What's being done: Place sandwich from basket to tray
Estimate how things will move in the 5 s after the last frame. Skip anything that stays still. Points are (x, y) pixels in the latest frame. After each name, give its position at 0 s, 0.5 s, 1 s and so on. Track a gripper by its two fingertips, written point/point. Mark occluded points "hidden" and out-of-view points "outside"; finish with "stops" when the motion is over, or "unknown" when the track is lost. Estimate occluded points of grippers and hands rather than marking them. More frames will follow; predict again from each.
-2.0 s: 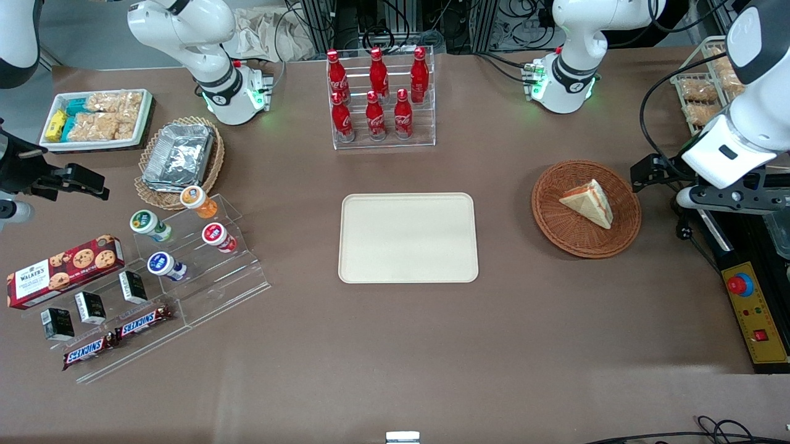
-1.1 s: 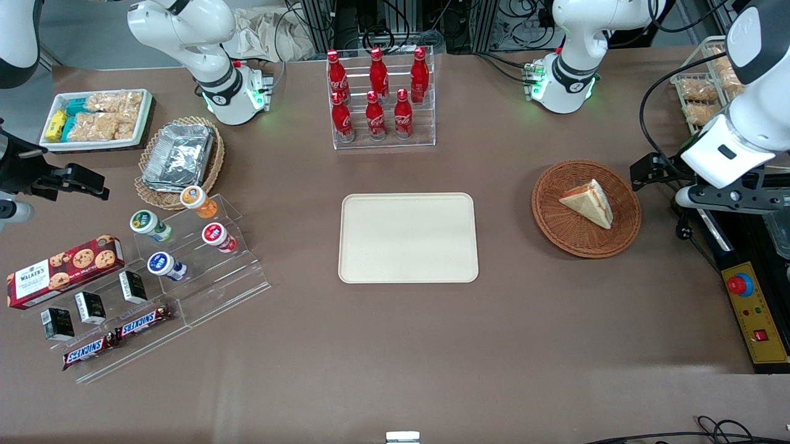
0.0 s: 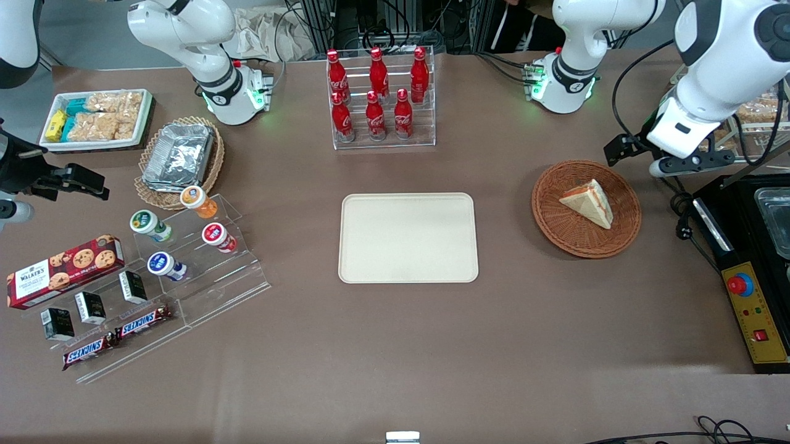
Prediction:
triangular sandwich: (589, 203) (589, 203) (589, 203) (589, 203) (589, 203) (589, 203) (590, 203) (595, 200) (604, 201) (578, 209) (535, 221)
gripper: (610, 163)/(651, 157) (600, 181)/(630, 163) (591, 200)/(611, 176) (595, 203)/(609, 176) (589, 207)/(601, 180) (584, 206)/(597, 180) (586, 201)/(592, 189) (592, 195)/(596, 188) (607, 192)/(611, 185) (579, 195)/(587, 189) (523, 200)/(533, 197)

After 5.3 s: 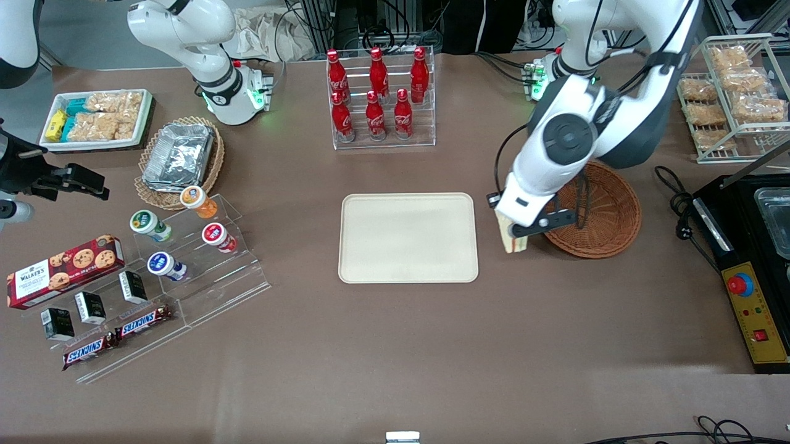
triangular sandwich: (511, 227) (481, 237) (466, 239) (463, 237) stops
gripper: (507, 207)/(517, 204) (476, 218)/(486, 216) (463, 225)/(472, 224) (458, 224)/(467, 223) (455, 224)/(470, 223) (446, 228)/(478, 225) (456, 226)/(492, 221) (511, 208)/(552, 204) (581, 201)/(626, 201) (634, 196)/(682, 197) (659, 195)/(709, 193)

